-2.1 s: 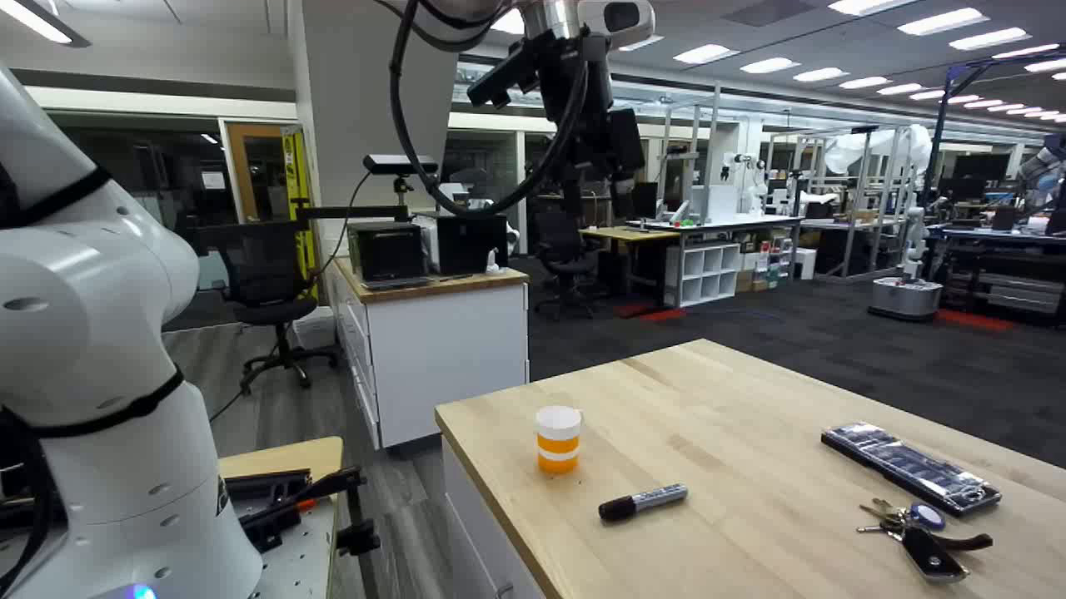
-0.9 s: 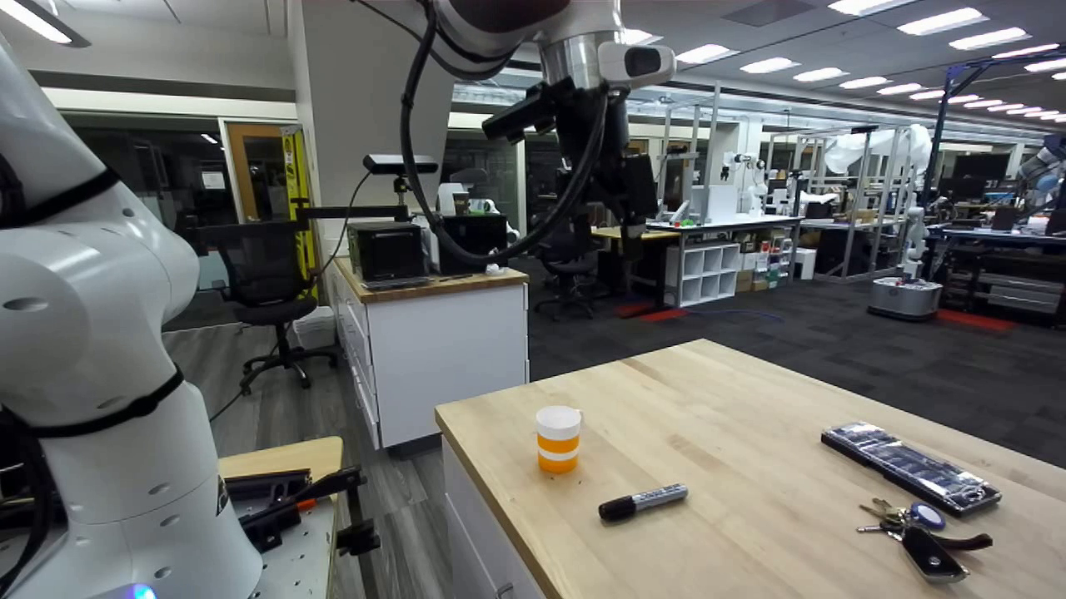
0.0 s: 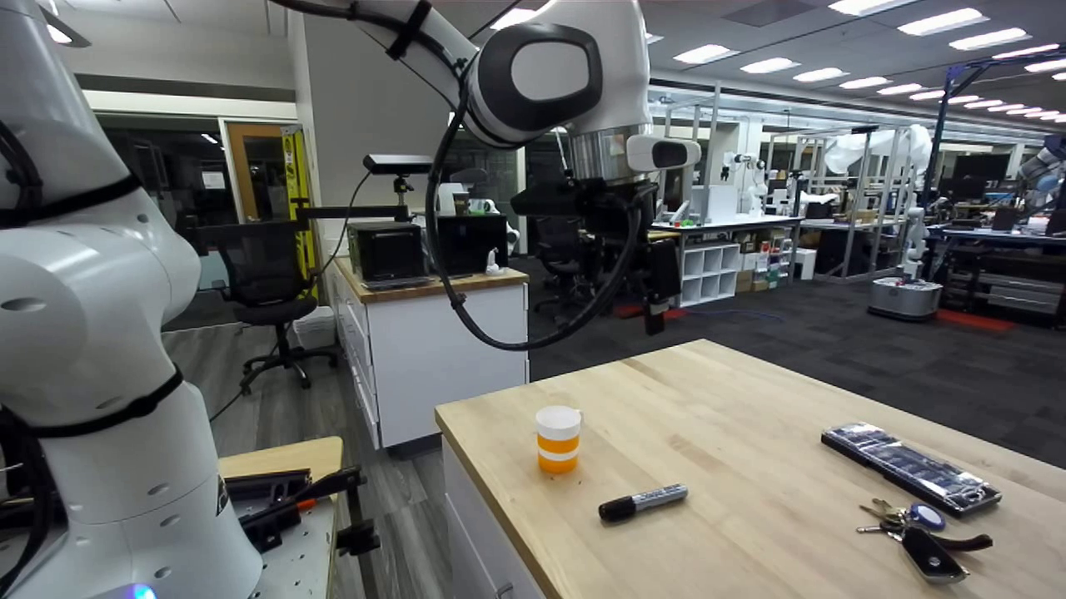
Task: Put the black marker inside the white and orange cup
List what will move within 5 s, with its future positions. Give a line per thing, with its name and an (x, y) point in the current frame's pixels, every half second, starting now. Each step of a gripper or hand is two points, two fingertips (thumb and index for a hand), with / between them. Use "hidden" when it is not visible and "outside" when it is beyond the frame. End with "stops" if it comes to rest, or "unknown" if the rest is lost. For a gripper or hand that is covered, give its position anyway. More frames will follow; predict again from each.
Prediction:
black marker: (643, 503) (643, 503) (643, 503) (643, 503) (643, 503) (643, 503) (643, 503) (643, 503) (642, 501) (637, 493) (628, 474)
gripper: (655, 332)/(609, 316) (653, 337)/(607, 320) (653, 384)/(608, 361) (654, 427)/(611, 398) (647, 459)/(605, 427) (645, 479)/(603, 446) (643, 502)/(603, 466) (644, 514)/(604, 478) (636, 523)/(606, 492) (634, 510)/(622, 497) (625, 494)/(615, 483)

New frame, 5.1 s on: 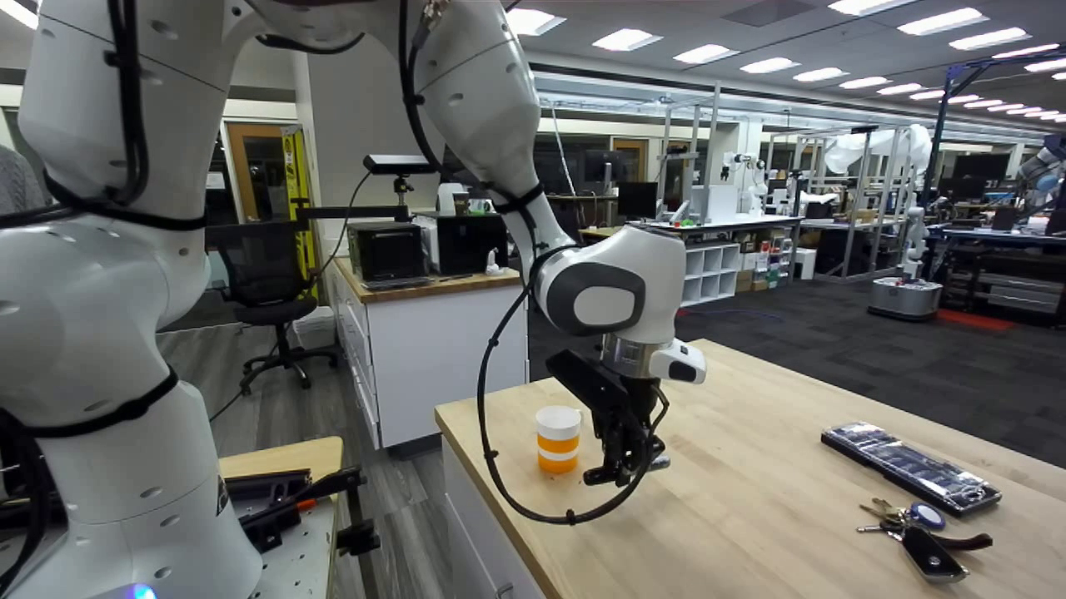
black marker: (626, 469) (609, 426) (592, 410) (574, 397) (556, 384) (567, 393) (574, 401) (570, 406) (565, 411) (558, 433) (558, 434)
human hand: outside outside outside outside outside (47, 183)/(67, 195) (48, 186)/(69, 198) (48, 190)/(72, 202) (51, 190)/(77, 203) (53, 190)/(80, 203) (24, 153)/(70, 168)
gripper: (622, 484)/(611, 473) (610, 440)/(597, 430) (585, 422)/(570, 413) (565, 411)/(548, 403) (562, 395)/(545, 389) (571, 401)/(554, 395) (584, 411)/(567, 404) (579, 414)/(563, 407) (572, 416)/(556, 408) (576, 417)/(552, 405) (593, 405)/(547, 382)

